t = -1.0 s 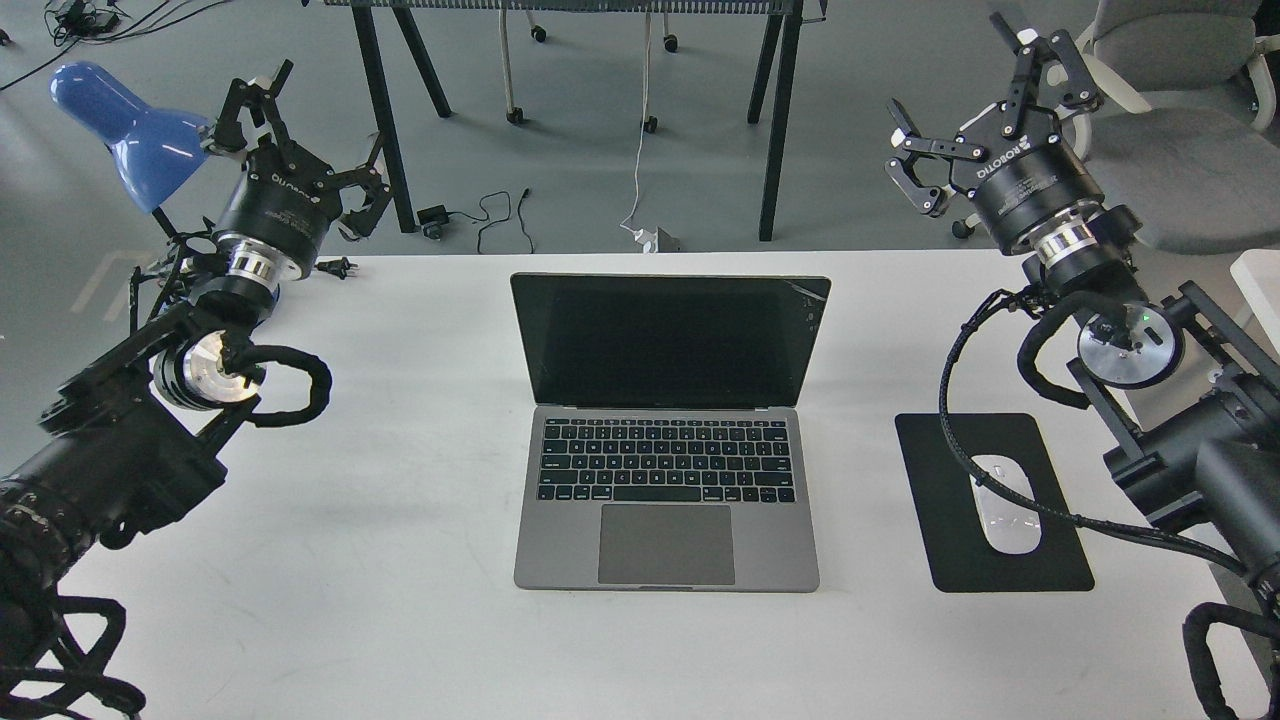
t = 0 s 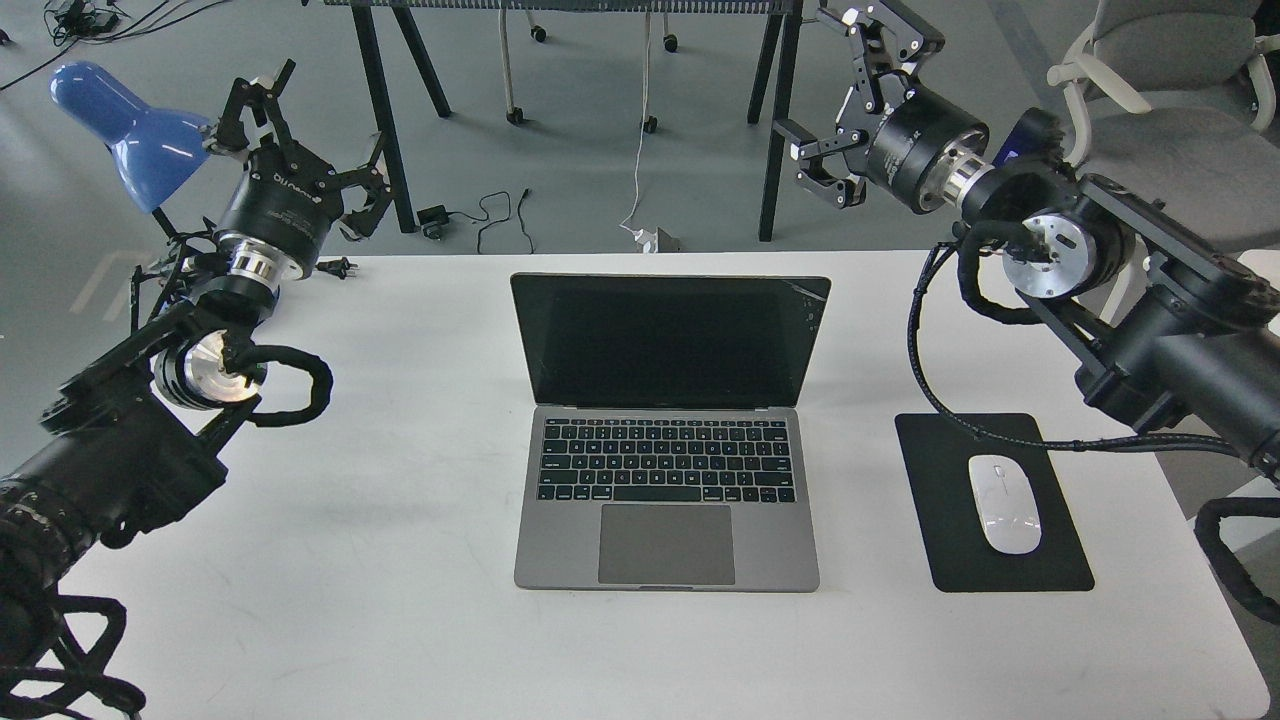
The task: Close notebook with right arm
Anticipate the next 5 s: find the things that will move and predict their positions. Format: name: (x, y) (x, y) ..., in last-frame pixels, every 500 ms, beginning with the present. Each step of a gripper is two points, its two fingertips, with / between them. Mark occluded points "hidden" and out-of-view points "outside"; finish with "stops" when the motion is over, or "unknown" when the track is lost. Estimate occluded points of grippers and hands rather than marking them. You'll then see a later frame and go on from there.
grey laptop: (668, 432) (668, 432) (668, 432) (668, 432) (668, 432) (668, 437) (668, 454) (668, 475) (668, 493) stops
robot's right gripper: (815, 20)/(779, 121) (777, 69)/(775, 162) (757, 122)/(779, 199) (742, 157)/(774, 228) (724, 163)/(758, 233) (701, 185)/(740, 253) (668, 240)/(713, 300) (638, 291)/(689, 346) (628, 386)/(684, 434) (636, 486)/(695, 525) (650, 523)/(708, 563)

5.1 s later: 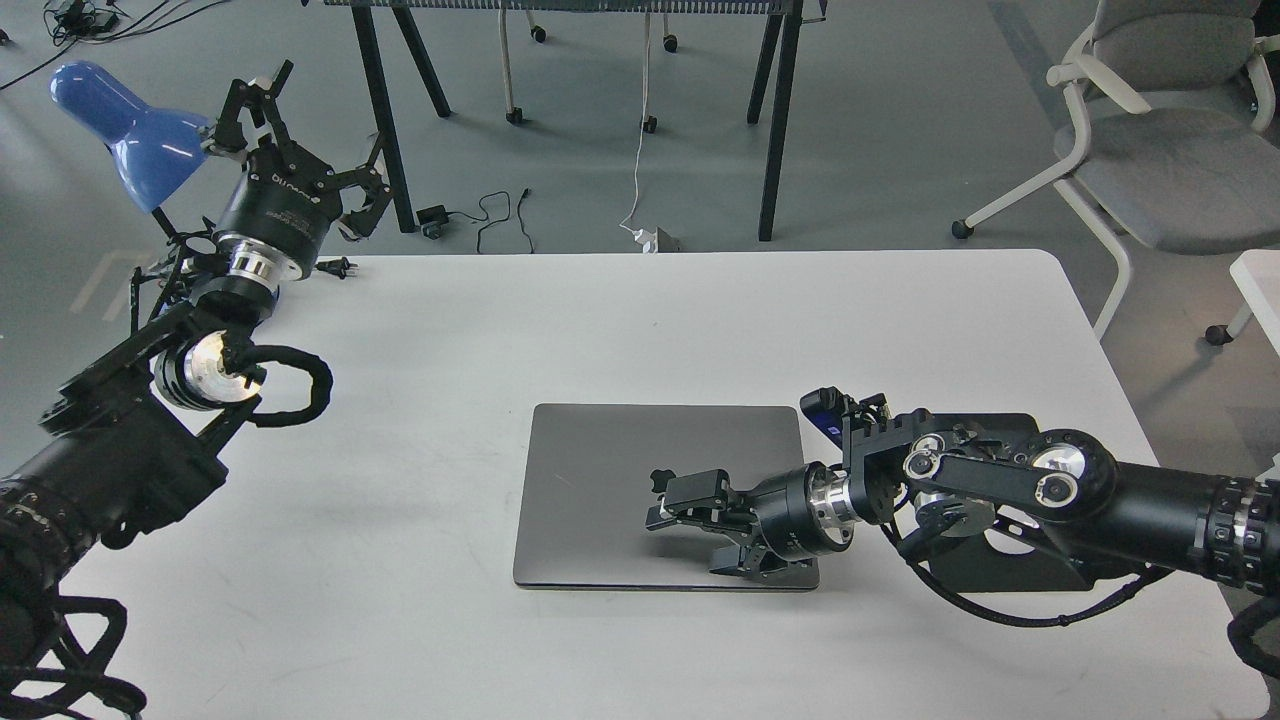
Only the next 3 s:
robot's right gripper: (650, 524)/(708, 565) (642, 460)/(695, 506) (733, 109)/(732, 198) (877, 4)/(805, 93) (934, 38)/(847, 110) (900, 61)/(819, 136) (916, 63)/(832, 134)

